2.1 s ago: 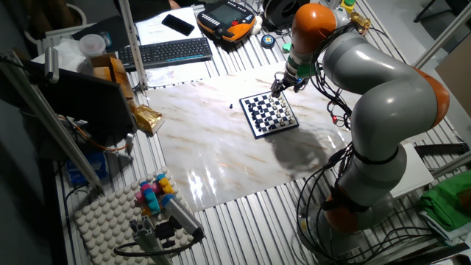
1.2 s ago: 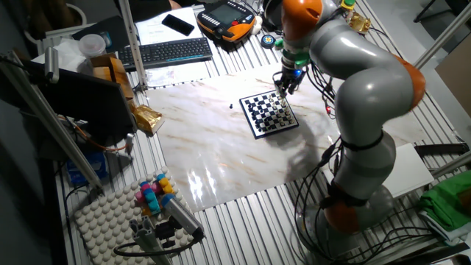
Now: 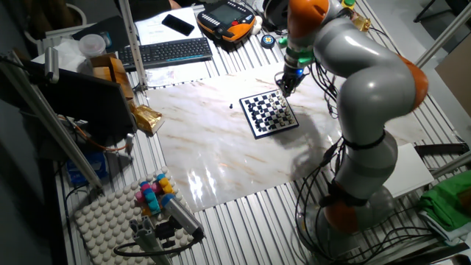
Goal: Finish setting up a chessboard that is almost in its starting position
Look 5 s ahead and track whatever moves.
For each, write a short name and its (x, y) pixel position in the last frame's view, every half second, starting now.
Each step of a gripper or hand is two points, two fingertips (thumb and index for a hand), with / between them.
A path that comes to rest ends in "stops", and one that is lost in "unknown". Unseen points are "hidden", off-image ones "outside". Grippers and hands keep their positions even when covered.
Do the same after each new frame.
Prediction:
robot gripper: (283, 96)/(288, 96) (274, 94)/(280, 94) (263, 93)/(269, 93) (249, 100)/(254, 99) (243, 102)/(249, 102) (243, 101)/(249, 101) (238, 102)/(244, 102) (233, 103)/(239, 103) (227, 104)/(234, 104) stops

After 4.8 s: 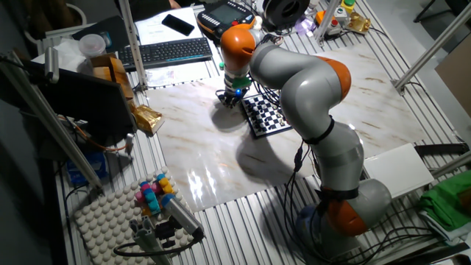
black chess piece: (231, 106) (231, 106) (235, 100) (239, 100) (243, 101) (246, 101) stops
robot gripper: (228, 106)/(233, 106) (230, 106)/(233, 106) (233, 99)/(236, 100) (237, 100)/(240, 100) (241, 100)/(244, 101) (244, 100)/(247, 101) stops

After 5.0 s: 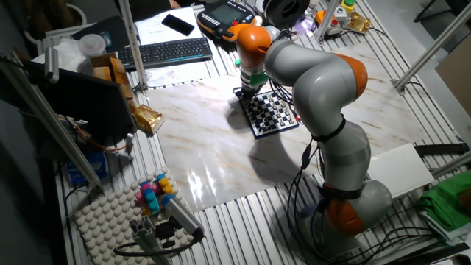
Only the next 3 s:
human hand: outside outside outside outside (193, 34)/(195, 42) (191, 35)/(191, 45) (182, 40)/(180, 50)

